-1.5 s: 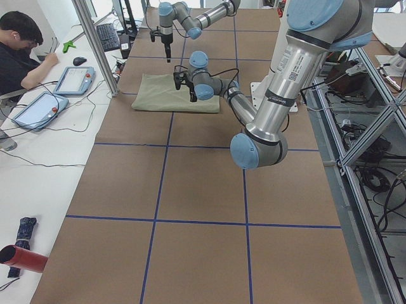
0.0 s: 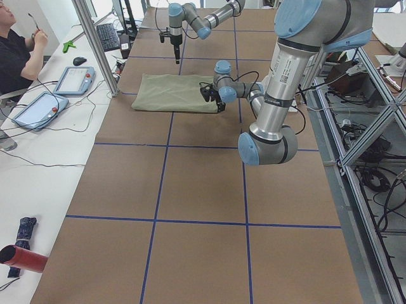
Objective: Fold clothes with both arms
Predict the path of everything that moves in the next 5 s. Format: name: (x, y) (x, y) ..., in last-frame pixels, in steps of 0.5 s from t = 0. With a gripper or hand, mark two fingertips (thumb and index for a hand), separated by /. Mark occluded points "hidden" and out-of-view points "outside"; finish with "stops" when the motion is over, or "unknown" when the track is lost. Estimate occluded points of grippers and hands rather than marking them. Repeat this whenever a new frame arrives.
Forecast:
human hand on the left: (37, 33)/(39, 30) (29, 28)/(26, 25) (21, 23)/(13, 20) (19, 21)/(9, 19) (23, 23)/(15, 24) (23, 23)/(19, 22) (22, 24)/(22, 18) stops
human hand on the right: (33, 38)/(34, 35) (37, 44)/(37, 44) (40, 51)/(39, 53) (42, 54)/(40, 58) stops
robot's left gripper: (219, 112)/(213, 102) (218, 112)/(213, 103) (218, 112)/(213, 104) (218, 112)/(214, 105) (219, 111)/(215, 104) (218, 111)/(215, 106) (216, 109)/(215, 108) (215, 107)/(215, 106) (221, 101)/(221, 100) stops
robot's right gripper: (178, 65)/(177, 58) (178, 65)/(177, 58) (178, 65)/(177, 58) (178, 65)/(177, 58) (178, 65)/(177, 58) (178, 66)/(177, 59) (178, 66)/(177, 59) (184, 71)/(185, 65) (200, 75)/(204, 70) (211, 80)/(217, 75) (215, 83)/(222, 77)

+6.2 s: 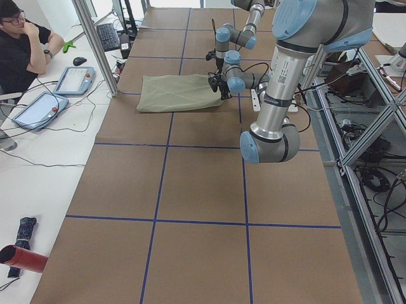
olive green shirt: (180, 93) (182, 93) (185, 93) (191, 94) (199, 94) (196, 95) (191, 96) (187, 97) stops
human hand on the left: (23, 27)/(23, 21) (23, 27)/(23, 21) (23, 27)/(23, 21) (23, 27)/(23, 22) (23, 27)/(23, 22) (23, 27)/(24, 22) (24, 27)/(24, 22) (27, 27)/(27, 22) (32, 29)/(33, 25) (38, 31)/(39, 27) (39, 32)/(40, 28)
robot's left gripper: (222, 100)/(222, 99) (222, 100)/(222, 99) (226, 98)/(225, 97) (241, 89)/(241, 89) (242, 89)/(242, 88) (221, 92)/(221, 91) (207, 93)/(207, 92) (188, 98)/(187, 98) (180, 98)/(180, 97) (168, 103)/(166, 99) (164, 109)/(159, 97)
robot's right gripper: (219, 84)/(223, 80) (222, 82)/(222, 82) (222, 81)/(222, 81) (231, 74)/(232, 74) (232, 70)/(232, 70) (212, 69)/(212, 69) (192, 70)/(192, 70) (183, 74)/(183, 74) (179, 76)/(179, 76) (169, 76)/(171, 75) (160, 74)/(168, 70)

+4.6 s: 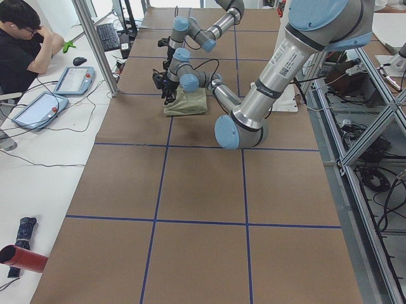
human hand on the left: (39, 32)/(39, 27) (39, 32)/(40, 28) (47, 34)/(49, 31) (56, 35)/(59, 34) (65, 37)/(68, 37) (68, 40)/(72, 42) (71, 43)/(75, 47) (40, 33)/(40, 30) (36, 31)/(36, 27) (38, 32)/(38, 28) (40, 35)/(39, 31)
human hand on the right: outside outside outside outside (61, 34)/(65, 34) (61, 37)/(64, 37) (61, 40)/(64, 42) (49, 53)/(48, 57) outside outside outside
robot's left gripper: (166, 104)/(164, 99) (164, 109)/(159, 97) (162, 113)/(159, 101) (155, 124)/(153, 111) (154, 126)/(152, 113) (154, 125)/(152, 113) (154, 125)/(152, 112) (147, 131)/(148, 117) (141, 157)/(147, 142) (137, 193)/(150, 177) (141, 201)/(154, 183)
robot's right gripper: (168, 76)/(171, 74) (160, 74)/(168, 70) (169, 77)/(177, 72) (185, 89)/(189, 82) (179, 93)/(181, 84) (168, 91)/(171, 82) (160, 83)/(163, 75) (159, 65)/(161, 57) (165, 42)/(166, 35) (175, 23)/(174, 17) (183, 16)/(181, 11)

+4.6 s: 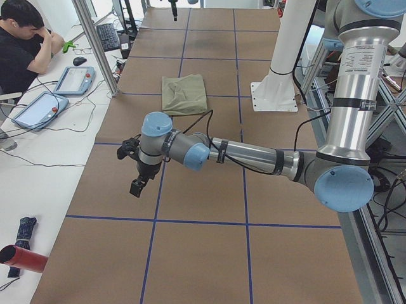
human hand on the left: (39, 32)/(38, 28) (40, 36)/(39, 31) (42, 39)/(40, 35) stops
robot's left gripper: (137, 196)/(151, 180) (142, 202)/(155, 184) (153, 217)/(163, 198) (169, 223)/(177, 202) stops
robot's right gripper: (177, 22)/(175, 16) (183, 16)/(181, 10) (189, 13)/(188, 8) (194, 7)/(195, 3) (204, 7)/(205, 3) stops

